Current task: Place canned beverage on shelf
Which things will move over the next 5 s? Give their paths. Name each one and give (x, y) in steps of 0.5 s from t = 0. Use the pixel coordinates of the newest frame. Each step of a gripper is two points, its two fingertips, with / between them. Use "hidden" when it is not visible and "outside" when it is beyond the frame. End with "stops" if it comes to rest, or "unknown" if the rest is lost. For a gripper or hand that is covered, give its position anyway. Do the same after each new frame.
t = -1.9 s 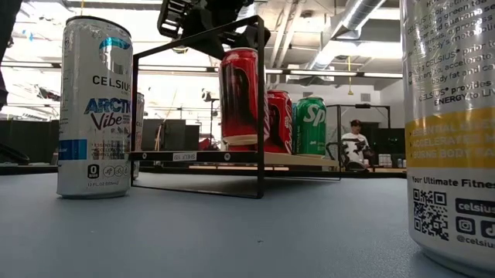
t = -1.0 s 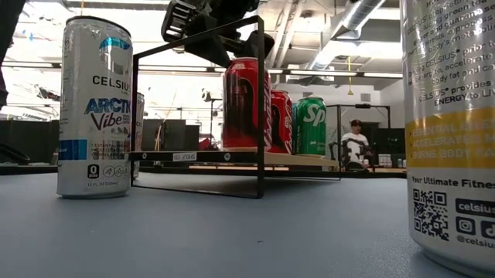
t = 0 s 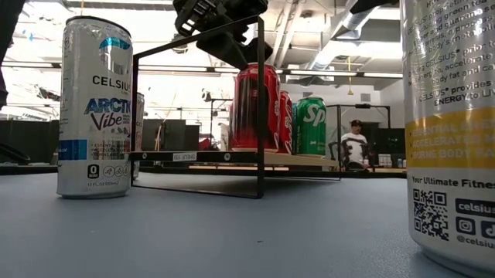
red Coca-Cola can: (256, 107) (259, 108) (261, 109) (261, 109) (261, 109) (261, 109) (256, 109) (253, 109) (268, 107) (305, 109) (318, 117)
robot's left gripper: (266, 72)/(249, 59) (269, 81)/(249, 67) (265, 48)/(248, 24) outside outside outside outside outside outside outside outside
robot's right gripper: outside/(350, 10) outside/(351, 10) outside/(335, 5) (301, 3)/(280, 14) (275, 44)/(246, 47) (278, 58)/(247, 59) (275, 77)/(244, 75) (275, 92)/(243, 91) (283, 80)/(264, 88) (317, 74)/(302, 84) (326, 91)/(312, 96)

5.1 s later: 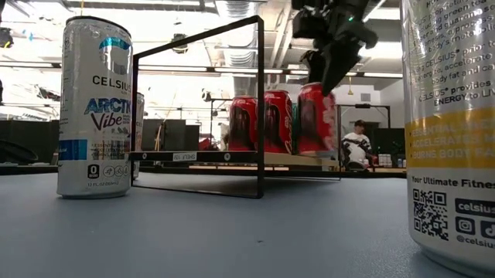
red Coca-Cola can: (316, 120) (313, 120) (310, 120) (307, 119) stops
robot's right gripper: (322, 93)/(308, 97) (320, 95)/(303, 97) (319, 95)/(299, 95) (315, 94)/(297, 93) (315, 94)/(296, 94) (313, 93)/(294, 93) (307, 87)/(287, 86) (344, 55)/(329, 66) (340, 99)/(339, 100) (320, 93)/(320, 93) (313, 87)/(313, 87)

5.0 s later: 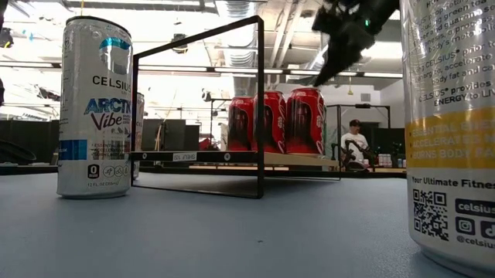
robot's right gripper: (313, 87)/(313, 87) (352, 30)/(352, 30) outside outside outside outside outside outside outside outside outside

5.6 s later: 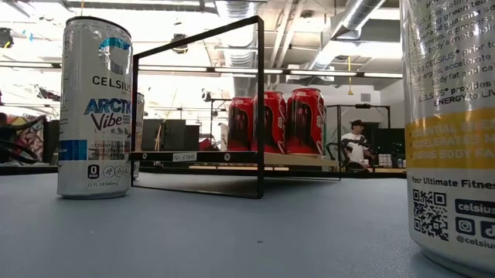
white and yellow Celsius can: hidden hidden hidden (345, 68) (281, 75) (274, 87) (269, 98) (273, 101) stops
robot's right gripper: outside outside outside (340, 31)/(329, 36) (304, 48)/(289, 52) (287, 44)/(268, 48) (284, 63)/(261, 66) (286, 62)/(259, 66) (271, 31)/(251, 36) (302, 11)/(296, 19) (299, 52)/(299, 52)

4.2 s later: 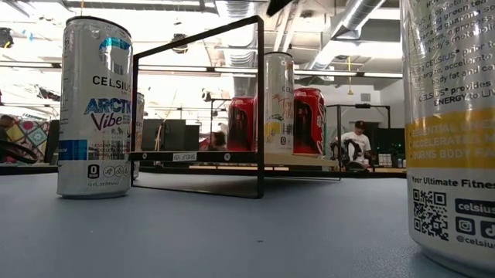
white and yellow Celsius can: (275, 103) (275, 103) (275, 103) (274, 103) (273, 103) (265, 105) (256, 106) (246, 107) (236, 107) stops
robot's right gripper: (277, 4)/(267, 17) (290, 37)/(289, 38) (296, 58)/(296, 58) (297, 59)/(297, 59) (303, 80)/(303, 80) (286, 91)/(286, 91) (271, 86)/(271, 86) (263, 87)/(263, 87) (255, 91)/(255, 91) (250, 76)/(250, 76) (245, 72)/(245, 72)

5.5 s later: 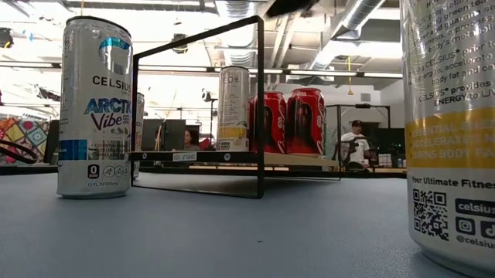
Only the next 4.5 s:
white and yellow Celsius can: (234, 109) (234, 109) (234, 109) (234, 109) (234, 109) (236, 107) (235, 107) (230, 108) (226, 109) (223, 108)
robot's left gripper: outside (227, 6)/outside (223, 47)/(241, 30) (228, 58)/(245, 43) (234, 78)/(251, 69) (235, 80)/(242, 74) (234, 84)/(235, 78) (227, 86)/(223, 78) (220, 87)/(216, 79) (224, 76)/(221, 69)
robot's right gripper: (262, 21)/(262, 21) outside outside outside outside outside outside (340, 6)/(340, 6) stops

